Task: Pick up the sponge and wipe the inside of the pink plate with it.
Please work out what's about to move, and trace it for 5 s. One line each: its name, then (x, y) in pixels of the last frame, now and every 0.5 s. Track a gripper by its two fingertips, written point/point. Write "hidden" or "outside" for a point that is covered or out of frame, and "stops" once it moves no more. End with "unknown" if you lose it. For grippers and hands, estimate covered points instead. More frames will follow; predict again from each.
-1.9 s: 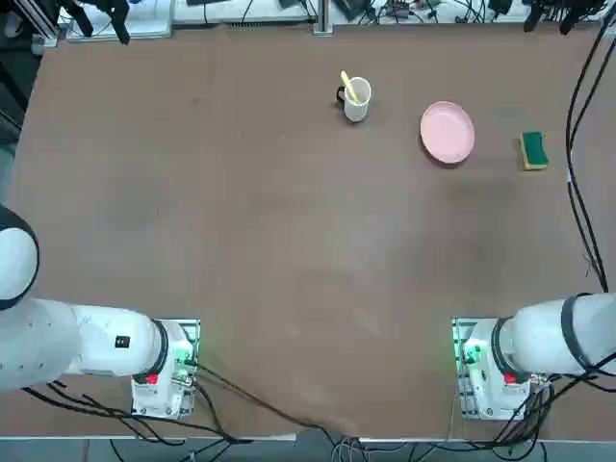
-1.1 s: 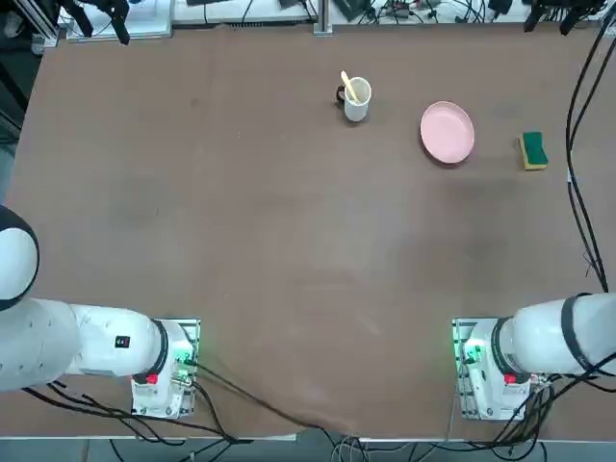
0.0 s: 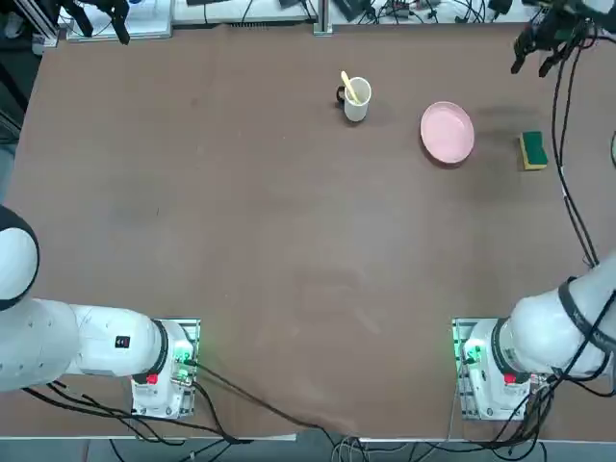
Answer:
right gripper: (513, 72)/(541, 76) (524, 90)/(551, 92) (529, 104)/(554, 108) (529, 117)/(554, 121) (526, 129)/(549, 133) (522, 142)/(545, 145) (520, 145)/(542, 149) (522, 146)/(545, 150) stops

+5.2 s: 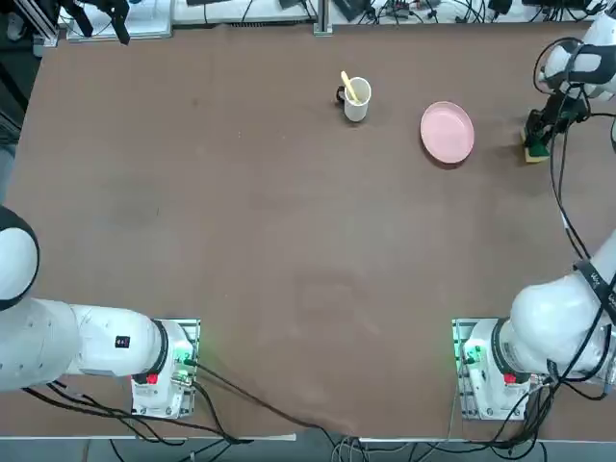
green and yellow sponge: (535, 143) (513, 131) (490, 118) (468, 105) (454, 114) (451, 123) (447, 134) (448, 141) (452, 143) (458, 141) (459, 134)
right gripper: (526, 145)/(544, 145) (504, 132)/(521, 133) (481, 119)/(498, 121) (458, 106)/(475, 109) (445, 115)/(461, 118) (442, 124)/(458, 128) (438, 134)/(455, 138) (439, 141)/(456, 144) (444, 143)/(460, 146) (450, 142)/(466, 145) (451, 136)/(467, 138)

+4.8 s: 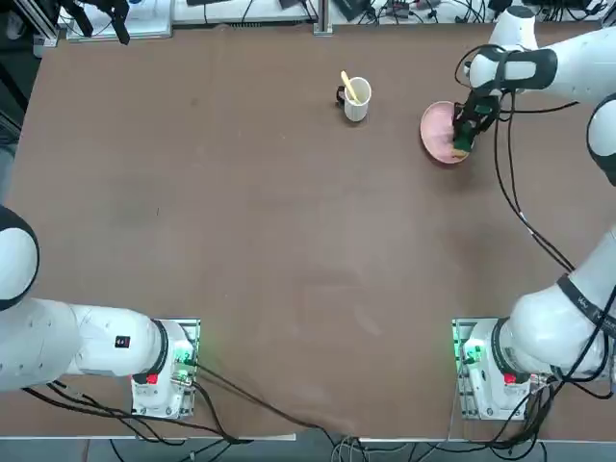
green and yellow sponge: (462, 139) (456, 130) (450, 128) (444, 132) (438, 136) (449, 143) (459, 141) (448, 131) (443, 133) (438, 135) (440, 138)
right gripper: (454, 141)/(471, 142) (448, 132)/(464, 133) (441, 129)/(458, 131) (435, 133)/(451, 135) (428, 138)/(445, 140) (441, 144)/(457, 147) (449, 141)/(466, 143) (440, 131)/(455, 133) (435, 134)/(450, 136) (430, 136)/(445, 138) (431, 139)/(447, 141)

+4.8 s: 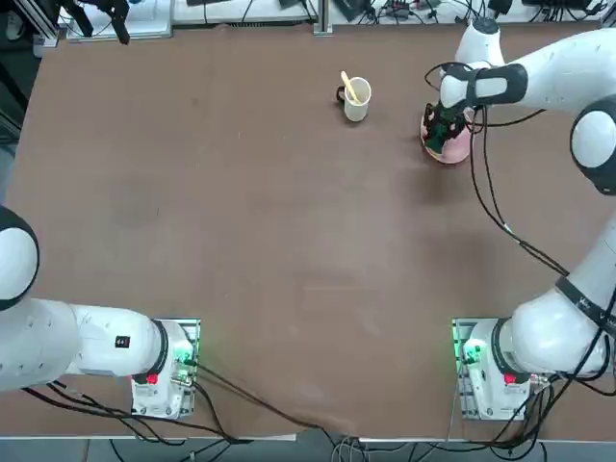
green and yellow sponge: (436, 136) (444, 140) (451, 142) (456, 137) (452, 127) (465, 122) (495, 124) (525, 126) (536, 152) (536, 162) (532, 166)
right gripper: (427, 138)/(443, 140) (435, 141)/(451, 143) (443, 143)/(459, 146) (448, 138)/(463, 141) (444, 126)/(459, 129) (456, 122)/(472, 125) (486, 124)/(502, 127) (515, 127)/(532, 130) (526, 152)/(545, 154) (526, 158)/(547, 160) (525, 150)/(549, 152)

